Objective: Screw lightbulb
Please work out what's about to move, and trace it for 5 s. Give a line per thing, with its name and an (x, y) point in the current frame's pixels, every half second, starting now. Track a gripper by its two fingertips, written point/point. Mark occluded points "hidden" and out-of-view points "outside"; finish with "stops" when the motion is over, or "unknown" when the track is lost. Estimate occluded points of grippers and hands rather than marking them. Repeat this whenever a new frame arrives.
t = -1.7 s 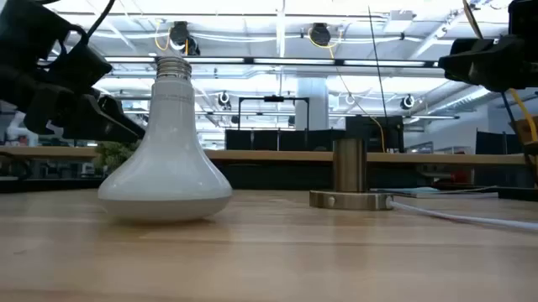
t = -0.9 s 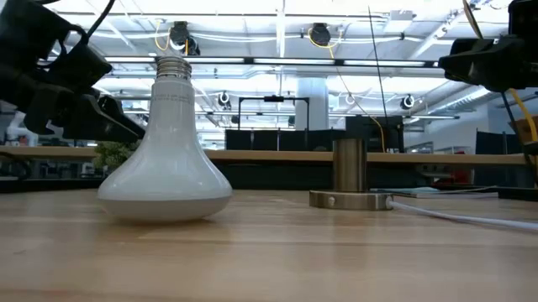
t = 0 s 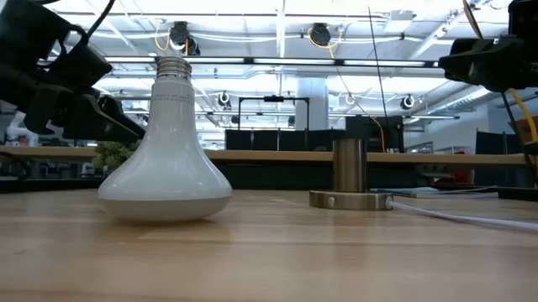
robot's left gripper: (149, 137)/(137, 140) (149, 137)/(137, 140) (149, 137)/(137, 140) (149, 137)/(137, 140) (149, 137)/(137, 140) (149, 137)/(137, 140) (151, 134)/(136, 144) (141, 149)/(144, 122) (144, 147)/(152, 124) (148, 142)/(157, 120) (148, 139)/(160, 120)

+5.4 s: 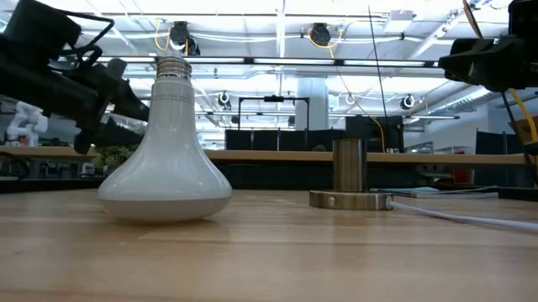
white lightbulb: (166, 153) (166, 153) (166, 153) (166, 153) (166, 153) (166, 153) (166, 153) (166, 153) (166, 153) (171, 153) (180, 154)
robot's left gripper: (150, 140)/(161, 121) (162, 102)/(159, 82) (159, 124)/(146, 108) (157, 124)/(142, 104) (157, 124)/(142, 104) (166, 120)/(154, 99) (150, 114)/(123, 86) (163, 118)/(133, 81) (172, 123)/(152, 83) (182, 142)/(162, 115) (211, 121)/(198, 96)

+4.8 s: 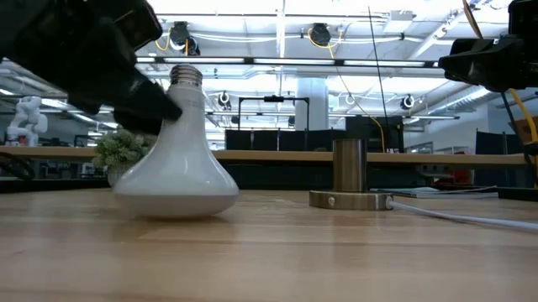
white lightbulb: (179, 154) (182, 154) (197, 155) (214, 149) (193, 157) (166, 168) (167, 171) (169, 171) (170, 169) (207, 168) (248, 169)
robot's left gripper: (198, 133)/(182, 111) (211, 121)/(199, 99) (219, 121)/(217, 109) (227, 113)/(225, 119) (215, 140)/(208, 154) (214, 148)/(200, 163) (215, 144)/(203, 156) (210, 106)/(205, 99) (137, 175)/(137, 175) (147, 170)/(147, 170) (190, 162)/(190, 162)

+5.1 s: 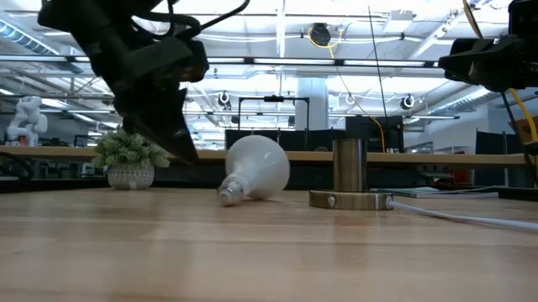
white lightbulb: (256, 169) (266, 170) (277, 170) (279, 170) (277, 171) (274, 171) (278, 124) (290, 28) (301, 7) (331, 32) (332, 7)
robot's left gripper: (195, 161)/(195, 161) (223, 130)/(227, 123) (222, 135)/(235, 109) (235, 152)/(251, 139) (250, 174)/(273, 170) (254, 183)/(268, 187) (276, 160)/(284, 165) (274, 19)/(282, 10) (301, 22)/(305, 4) (334, 55)/(339, 44) (337, 27)/(340, 10)

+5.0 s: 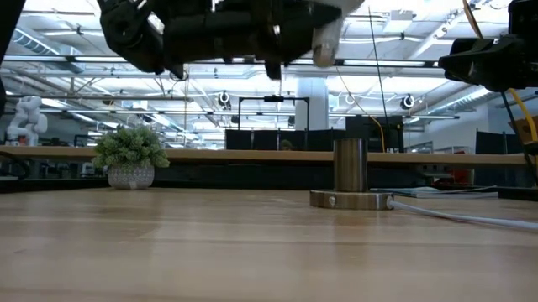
white lightbulb: (332, 7) (234, 1) (213, 9) (216, 26) (219, 39) (219, 43) (219, 41) (243, 32) (286, 37) (304, 56) (298, 75)
metal lamp socket base: (351, 180) (351, 180) (351, 180) (351, 180) (351, 180) (351, 180) (285, 178) (268, 177) (268, 177) (268, 177) (276, 177)
robot's left gripper: (337, 27)/(340, 10) (250, 15)/outside (222, 35)/(218, 20) (225, 53)/(224, 39) (227, 63)/(226, 53) (227, 66)/(227, 56) (227, 66)/(227, 54) (246, 55)/(245, 42) (306, 61)/(310, 50) (303, 88)/(307, 78) (297, 109)/(302, 103)
robot's right gripper: (441, 63)/(441, 63) (441, 63)/(441, 63) (441, 63)/(441, 63) (440, 64)/(440, 64) (435, 94)/(435, 94) (409, 167)/(409, 167) (309, 163)/(309, 163) (359, 153)/(359, 153) (330, 109)/(330, 109) (319, 105)/(319, 105) (313, 101)/(313, 101)

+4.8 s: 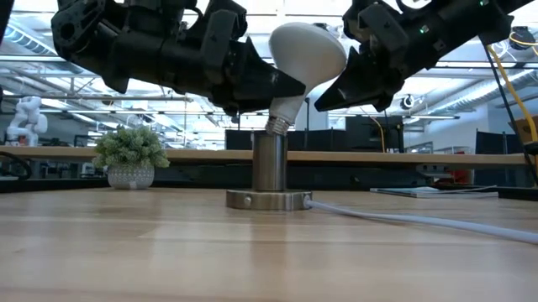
white lightbulb: (302, 69) (293, 86) (293, 86) (292, 86) (288, 87) stops
metal lamp socket base: (270, 177) (284, 178) stops
robot's left gripper: (300, 99)/(304, 90) (296, 113)/(301, 107) (296, 113)/(301, 107) (296, 113)/(301, 107) (295, 115)/(302, 105) (295, 114)/(302, 104) (293, 120)/(300, 111) (278, 122)/(281, 116) (273, 131)/(277, 123) (271, 135)/(276, 127) (279, 121)/(285, 110)
robot's right gripper: (316, 106)/(316, 106) (313, 101)/(313, 101) (312, 100)/(312, 100) (312, 99)/(312, 99) (311, 98)/(311, 98) (316, 106)/(316, 106) (332, 128)/(332, 128) (330, 126)/(330, 126) (323, 121)/(323, 121) (315, 117)/(315, 117) (316, 118)/(316, 118)

